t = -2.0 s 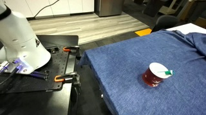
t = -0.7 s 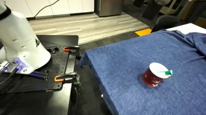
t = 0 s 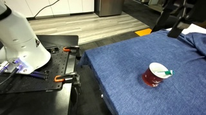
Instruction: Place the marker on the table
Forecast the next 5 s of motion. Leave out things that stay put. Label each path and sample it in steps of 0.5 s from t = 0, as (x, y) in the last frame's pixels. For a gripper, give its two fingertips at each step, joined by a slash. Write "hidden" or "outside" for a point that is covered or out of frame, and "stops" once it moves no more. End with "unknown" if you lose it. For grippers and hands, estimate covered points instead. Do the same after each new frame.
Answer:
gripper: (172, 37)/(161, 25) (186, 51)/(173, 37) (190, 64)/(177, 48) (190, 64)/(177, 49) (188, 66)/(175, 52) (180, 69)/(171, 57) (171, 70)/(166, 60) (164, 70)/(161, 62) (159, 71)/(156, 65) (160, 73)/(157, 66) (161, 76)/(159, 69)

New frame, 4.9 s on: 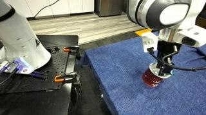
green and white marker: (162, 73) (162, 73) (164, 67) (167, 62) (166, 49) (166, 36) (167, 33) (168, 31) (170, 30) (166, 38) (162, 48)
gripper: (161, 75)/(159, 68) (161, 77)/(159, 71) (163, 73)/(162, 70) (171, 62)/(169, 59) (178, 46)/(176, 44) (172, 33)/(170, 31) (172, 32)/(170, 30) (177, 29)/(175, 26) (177, 29)/(176, 27) (174, 38)/(174, 36) (165, 49)/(164, 47)

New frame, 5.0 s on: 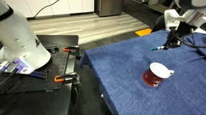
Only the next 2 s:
green and white marker: (162, 48) (160, 52) (157, 57) (154, 61) (154, 61)
gripper: (165, 49)/(164, 47) (159, 55)/(159, 52) (162, 54)/(161, 46) (171, 39)/(168, 30) (179, 20)/(174, 12)

